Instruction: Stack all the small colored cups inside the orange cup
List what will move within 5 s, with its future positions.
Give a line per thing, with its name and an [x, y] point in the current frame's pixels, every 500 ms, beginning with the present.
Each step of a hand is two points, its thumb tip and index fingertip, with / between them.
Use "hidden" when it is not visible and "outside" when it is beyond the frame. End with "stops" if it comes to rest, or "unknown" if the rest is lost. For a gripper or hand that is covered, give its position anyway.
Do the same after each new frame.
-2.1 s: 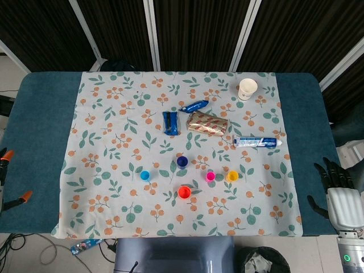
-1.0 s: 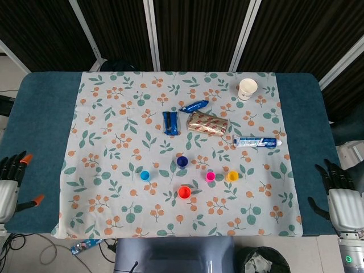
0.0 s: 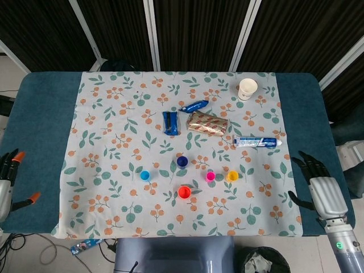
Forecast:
dark blue cup: [182, 163] [182, 163] [182, 163] [182, 163] [182, 163] [182, 163] [182, 163] [182, 164] [182, 168] [191, 187] [188, 191]
left robot hand: [40, 193]/[24, 152] [38, 192]/[22, 152] [36, 191]/[19, 151] [34, 191]/[16, 151] [33, 191]/[15, 151] [32, 190]/[13, 150] stops
right robot hand: [289, 192]/[292, 158] [238, 181]/[231, 151] [201, 178]/[192, 152] [187, 175]/[180, 151] [187, 172]/[182, 151] [185, 170]/[181, 152] [184, 169]/[181, 155] [183, 169]/[180, 158] [183, 174]/[181, 161] [192, 193]/[188, 180] [189, 198]/[187, 185]

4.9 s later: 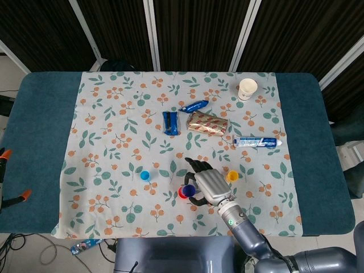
yellow cup: [232, 176] [232, 176] [232, 176] hidden [232, 176] [232, 176] [234, 176] [235, 176] [235, 177] [233, 176] [213, 180]
right robot hand: [189, 197]/[187, 184] [189, 199]/[187, 186] [190, 203]/[181, 171] [208, 185]/[203, 162] [221, 181]/[219, 164] [226, 183]/[223, 167] [230, 181]/[229, 168] [232, 181]/[231, 170] [234, 183]/[233, 171] [231, 182]/[231, 171] [213, 187]/[210, 174]

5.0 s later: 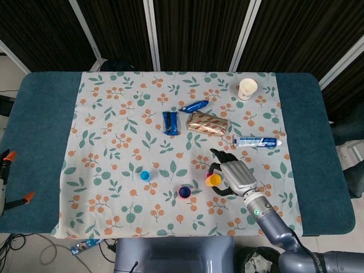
yellow cup: [213, 180] [188, 188] [188, 189] [188, 190] [189, 191] [184, 192] stops
left robot hand: [34, 192]/[15, 152] [31, 192]/[11, 152] [29, 192]/[9, 151] [29, 192]/[9, 151] [29, 192]/[9, 151] [30, 192]/[9, 151] [39, 192]/[23, 150] [74, 184]/[75, 143] [119, 181]/[132, 149] [143, 182]/[153, 160] [140, 183]/[150, 163]
right robot hand: [213, 187]/[210, 174] [188, 195]/[184, 181] [188, 196]/[184, 183] [188, 197]/[184, 184] [189, 198]/[185, 186] [197, 197]/[187, 166] [246, 192]/[243, 158] [277, 197]/[280, 163] [280, 201]/[284, 168] stops

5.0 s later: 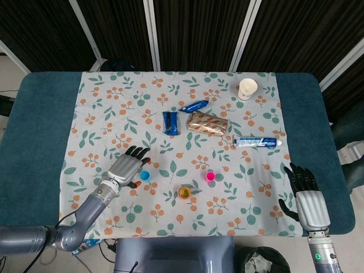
light blue cup: [145, 176] [145, 176] [146, 176] [147, 176] [147, 176] [171, 178] [186, 191] stops
left robot hand: [140, 183]/[150, 163] [141, 181]/[148, 167] [142, 180]/[148, 168] [143, 181]/[150, 170] [144, 180]/[150, 169] [167, 183]/[174, 172] [183, 196]/[192, 186] [183, 195]/[191, 184] [181, 196]/[190, 185] [165, 194]/[182, 167] [111, 177]/[113, 143]
right robot hand: [280, 200]/[285, 167] [280, 199]/[285, 167] [280, 199]/[286, 167] [280, 199]/[286, 167] [281, 198]/[287, 167] [281, 198]/[287, 167] [282, 198]/[288, 167] [282, 198]/[288, 167] [283, 198]/[288, 167] [283, 198]/[288, 167] [273, 196]/[274, 164]

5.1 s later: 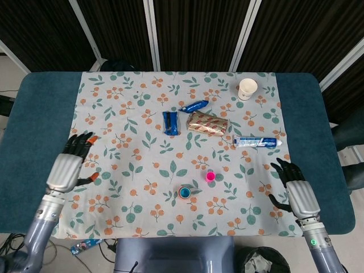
pink cup: [210, 177] [210, 177] [210, 177] [210, 177] [210, 177] [210, 177] [210, 177] [210, 177] [210, 177] [207, 179] [201, 187]
left robot hand: [98, 173]/[97, 138] [58, 180]/[45, 144] [53, 180]/[40, 144] [54, 180]/[41, 144] [54, 180]/[40, 144] [53, 180]/[39, 144] [52, 179]/[38, 143] stops
right robot hand: [270, 195]/[271, 164] [241, 188]/[233, 160] [224, 186]/[216, 162] [215, 185]/[207, 164] [212, 185]/[205, 167] [213, 185]/[208, 170] [212, 184]/[208, 171] [210, 183]/[207, 171] [210, 182]/[207, 172] [207, 185]/[204, 174] [202, 194]/[197, 183]

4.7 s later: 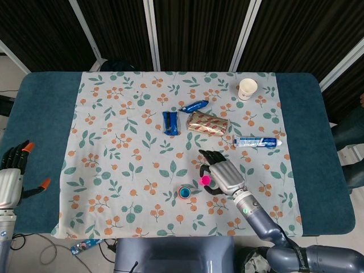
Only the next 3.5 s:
pink cup: [205, 180] [198, 192] [191, 191] [187, 191] stops
left robot hand: [49, 179]/[34, 143] [51, 179]/[36, 143] [51, 180]/[35, 144] [51, 180]/[35, 144] [50, 180]/[34, 144] [48, 180]/[32, 144] [45, 183]/[28, 146] [43, 185]/[25, 149]
right robot hand: [205, 187]/[201, 176] [200, 198]/[195, 188] [192, 197]/[187, 186] [188, 197]/[183, 186] [189, 200]/[180, 180] [199, 194]/[186, 162] [248, 188]/[243, 153] [279, 196]/[281, 162]

